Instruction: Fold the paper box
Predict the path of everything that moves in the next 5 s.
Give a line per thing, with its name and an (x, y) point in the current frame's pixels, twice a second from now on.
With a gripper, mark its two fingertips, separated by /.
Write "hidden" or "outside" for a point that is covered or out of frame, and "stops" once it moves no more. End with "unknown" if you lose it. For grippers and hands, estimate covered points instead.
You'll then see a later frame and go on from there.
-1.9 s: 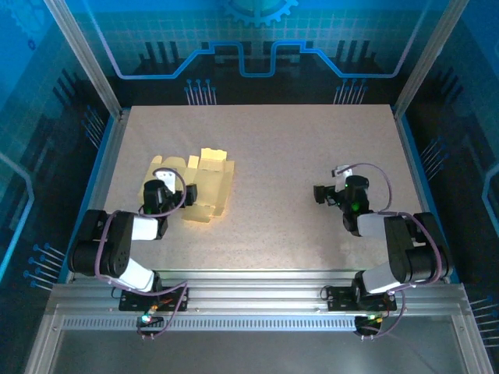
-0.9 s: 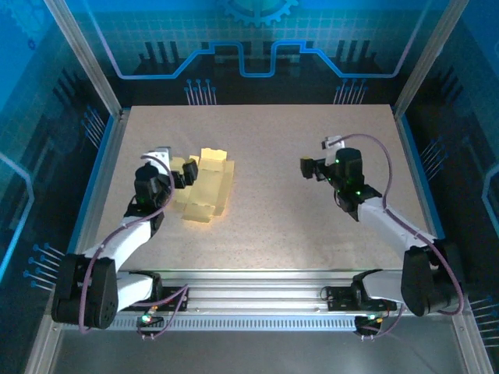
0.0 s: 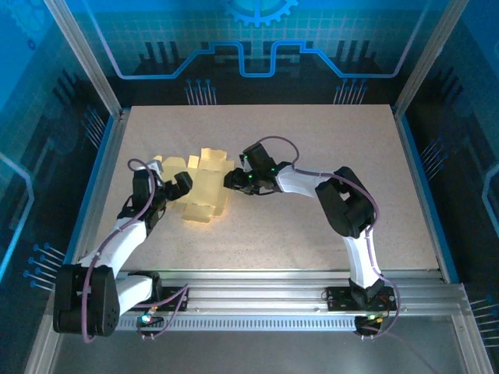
yellow paper box: (189, 185) (189, 185) (212, 188) (234, 192) (252, 194) (254, 194) (256, 194) (257, 194) (255, 194) stops
robot's left gripper: (163, 186)/(185, 177) (166, 187)/(188, 177) (168, 186)/(190, 177) (182, 184)/(204, 179) (228, 188)/(240, 184) (240, 193)/(242, 192) stops
robot's right gripper: (225, 185)/(234, 188) (222, 188)/(230, 191) (223, 187)/(223, 187) (254, 184)/(254, 184) (292, 187)/(292, 187) (290, 188)/(290, 188) (276, 187)/(288, 185) (307, 178)/(308, 179) (291, 187)/(293, 187) (284, 189)/(284, 189) (281, 191)/(281, 191)

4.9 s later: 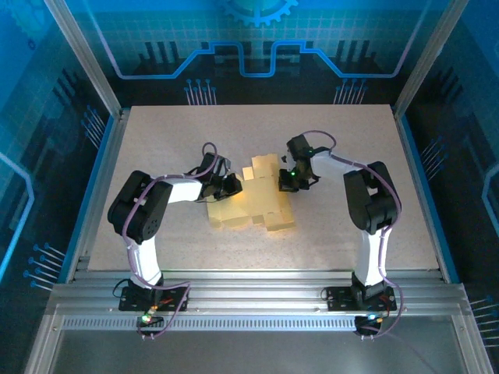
yellow paper box: (252, 194) (252, 194) (251, 195) (252, 194) (252, 194) (251, 193) (250, 194) (249, 196) (249, 197) (245, 200) (242, 199)
robot's right gripper: (281, 191)/(281, 191) (281, 193)/(281, 193) (280, 191)/(283, 191) (295, 178)/(301, 180) (282, 191)/(282, 191) (282, 190)/(282, 190) (286, 159)/(298, 157) (277, 170)/(283, 167) (274, 177)/(276, 174) (275, 183)/(275, 183) (274, 196)/(274, 196)

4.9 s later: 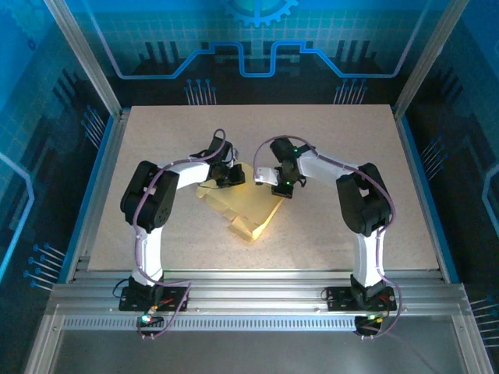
robot's left gripper: (241, 182)/(242, 181) (241, 182)/(243, 181) (241, 182)/(242, 181) (241, 182)/(242, 181) (241, 182)/(242, 181) (237, 176)/(245, 174) (203, 191)/(224, 184) (202, 222)/(215, 209) (205, 222)/(214, 213) (212, 208)/(221, 198) (217, 209)/(224, 200)
robot's right gripper: (275, 193)/(275, 193) (270, 202)/(270, 202) (271, 199)/(271, 199) (270, 202)/(270, 202) (273, 198)/(276, 184) (282, 189)/(303, 184) (282, 192)/(301, 193) (275, 202)/(290, 209) (267, 201)/(279, 209) stops

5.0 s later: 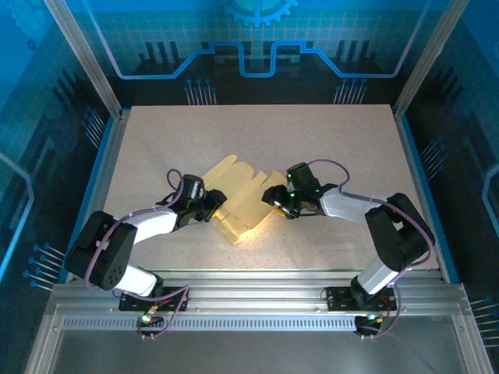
yellow paper box: (239, 199) (239, 199) (240, 198) (241, 197) (240, 196) (241, 193) (250, 195) (256, 197) (258, 196) stops
robot's left gripper: (217, 209)/(224, 200) (211, 209)/(218, 199) (217, 212)/(221, 206) (221, 206)/(221, 206) (220, 205)/(220, 205) (221, 206)/(221, 206) (231, 218)/(231, 218) (235, 219)/(236, 219) (237, 218)/(237, 218) stops
robot's right gripper: (264, 201)/(276, 210) (263, 201)/(275, 210) (264, 203)/(275, 211) (265, 203)/(276, 212) (266, 201)/(277, 210) (265, 200)/(275, 209) (267, 197)/(277, 206) (268, 194)/(278, 203) (273, 191)/(287, 202) (296, 175)/(310, 184) (291, 168)/(302, 173)

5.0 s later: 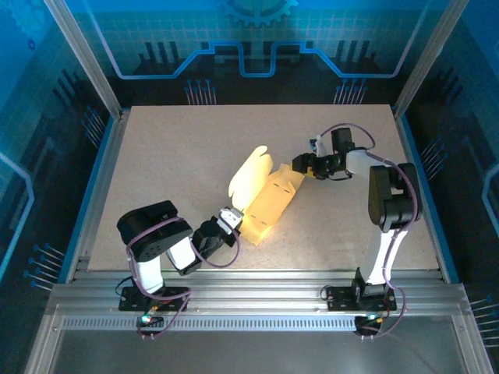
robot's right gripper: (291, 168)/(302, 173) (285, 171)/(294, 175) (282, 175)/(291, 179) (283, 177)/(292, 181) (280, 177)/(289, 181) (280, 178)/(288, 181) (281, 184)/(287, 186) (281, 190)/(288, 189) (284, 195)/(289, 193) stops

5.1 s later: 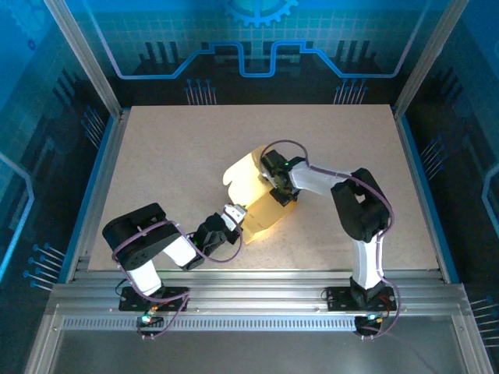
robot's right gripper: (287, 197)/(288, 196) (287, 199)/(289, 197) (282, 198)/(290, 193) (291, 200)/(293, 199) (291, 200)/(291, 200) (289, 200)/(289, 200) (287, 200)/(287, 200) (278, 201)/(288, 195) (301, 204)/(313, 203) (302, 218)/(309, 219) (299, 210)/(307, 211)

